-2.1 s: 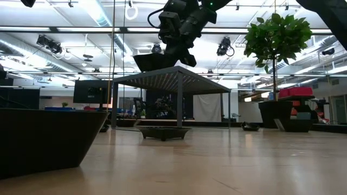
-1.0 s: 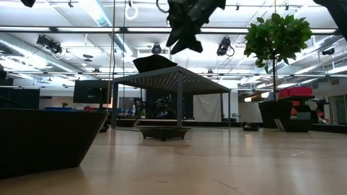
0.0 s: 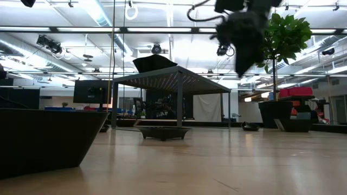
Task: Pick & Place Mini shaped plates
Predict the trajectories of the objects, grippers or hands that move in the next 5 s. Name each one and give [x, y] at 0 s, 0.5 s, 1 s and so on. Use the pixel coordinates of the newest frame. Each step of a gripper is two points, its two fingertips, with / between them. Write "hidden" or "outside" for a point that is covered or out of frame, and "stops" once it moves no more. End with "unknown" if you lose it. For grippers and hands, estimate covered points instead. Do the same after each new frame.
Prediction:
robot's right gripper: [237, 74]/[241, 78] [283, 101]/[283, 101] [284, 101]/[284, 99] [289, 111]/[288, 108] [290, 118]/[288, 113] [300, 109]/[302, 105] [295, 93]/[306, 91] [303, 104]/[321, 101] [299, 102]/[318, 100] [274, 110]/[288, 109] [273, 115]/[288, 115]

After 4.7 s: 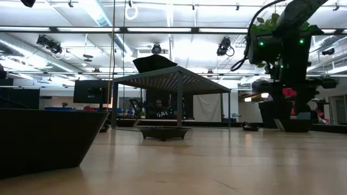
black hexagonal dish: [294, 125] [294, 125] [294, 125] [293, 124] [286, 120] [280, 89] [246, 51] [207, 32] [176, 18] [163, 18] [159, 35]
robot's right gripper: [279, 114]/[295, 113] [272, 118]/[287, 118] [271, 123]/[284, 123] [277, 124]/[278, 124] [269, 111]/[269, 111] [269, 85]/[269, 85] [243, 44]/[243, 44] [213, 30]/[213, 30] [188, 15]/[188, 15] [170, 17]/[170, 17] [170, 40]/[170, 40]

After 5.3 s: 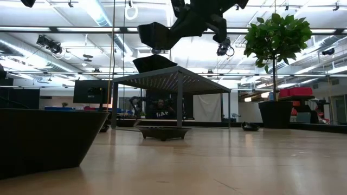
black hexagonal dish: [158, 36] [158, 37] [156, 47] [156, 49] [155, 58] [155, 63] stops
robot's right gripper: [169, 40]/[168, 40] [169, 41]/[169, 41] [167, 50]/[167, 50] [167, 52]/[166, 52] [168, 53]/[165, 51] [170, 55]/[163, 50] [173, 25]/[166, 27] [205, 27]/[191, 31] [221, 58]/[215, 65] [266, 83]/[270, 90] [260, 96]/[270, 99]

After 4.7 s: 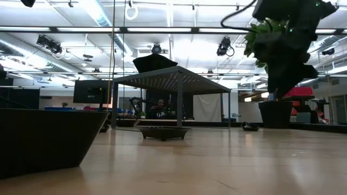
small shallow black plate: [250, 127] [250, 127] [250, 127] [250, 127] [249, 126] [245, 124] [239, 109] [232, 85] [225, 61] [197, 56] [178, 67]
robot's right gripper: [269, 94]/[278, 99] [258, 99]/[268, 100] [250, 115]/[260, 116] [246, 126]/[256, 128] [247, 130]/[252, 131] [247, 130]/[248, 130] [252, 117]/[252, 117] [260, 88]/[260, 88] [239, 62]/[239, 62] [204, 58]/[204, 58] [184, 70]/[184, 70]

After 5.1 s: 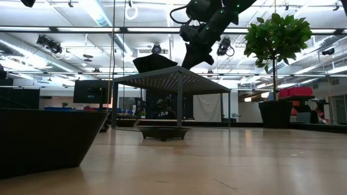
robot's right gripper: [182, 71]/[182, 71] [179, 74]/[179, 74] [178, 77]/[178, 77] [177, 77]/[177, 77] [176, 80]/[176, 80] [176, 80]/[177, 80] [175, 79]/[177, 80] [172, 71]/[179, 76] [175, 48]/[182, 55] [189, 39]/[193, 48] [247, 34]/[241, 45]

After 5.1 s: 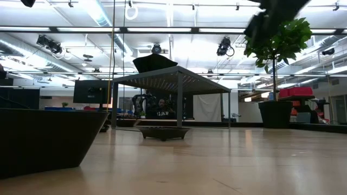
rounded black plate: hidden hidden hidden hidden hidden hidden hidden [280, 26] [218, 15] [210, 38] [201, 60]
robot's right gripper: [265, 36]/[254, 49] [304, 64]/[283, 75] [342, 80]/[306, 91] outside/[341, 121] outside outside outside [258, 31]/[258, 32] [209, 23]/[209, 23] [199, 53]/[199, 53] [199, 65]/[199, 65]

